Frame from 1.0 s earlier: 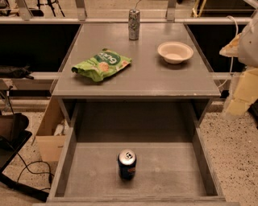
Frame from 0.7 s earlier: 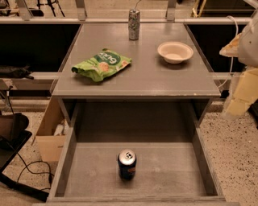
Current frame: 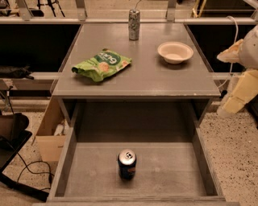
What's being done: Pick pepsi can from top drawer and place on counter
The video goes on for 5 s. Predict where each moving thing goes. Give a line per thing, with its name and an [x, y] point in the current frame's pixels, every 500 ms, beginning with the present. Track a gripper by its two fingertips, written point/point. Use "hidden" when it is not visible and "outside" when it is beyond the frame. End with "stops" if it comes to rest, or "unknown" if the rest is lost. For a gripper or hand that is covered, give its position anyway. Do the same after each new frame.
blue pepsi can: [127, 164] [127, 164] [127, 164] [127, 164] [127, 164] [127, 164] [127, 164] [127, 164] [127, 164] [125, 157] [122, 150]
robot gripper: [221, 115]/[217, 58] [201, 129]/[203, 77] [183, 148]/[186, 99] [166, 162]/[172, 112] [141, 165]/[151, 117] [133, 172]/[142, 123] [125, 178]/[134, 128] [119, 180]/[127, 135] [118, 171]/[124, 147] [115, 165]/[121, 141] [113, 159]/[118, 134]

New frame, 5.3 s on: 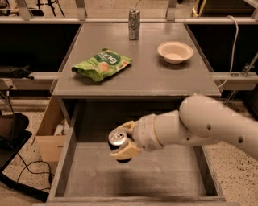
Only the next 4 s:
blue pepsi can: [121, 146] [118, 108] [125, 87] [137, 74] [148, 62] [156, 70] [158, 73] [158, 73] [160, 72]
robot gripper: [111, 154]/[116, 130] [105, 116]/[113, 89] [111, 92]/[119, 70] [123, 76]/[129, 61] [135, 60]/[139, 51] [144, 69]/[149, 60] [147, 72]/[152, 62] [147, 72]/[152, 62] [148, 75]/[153, 64]

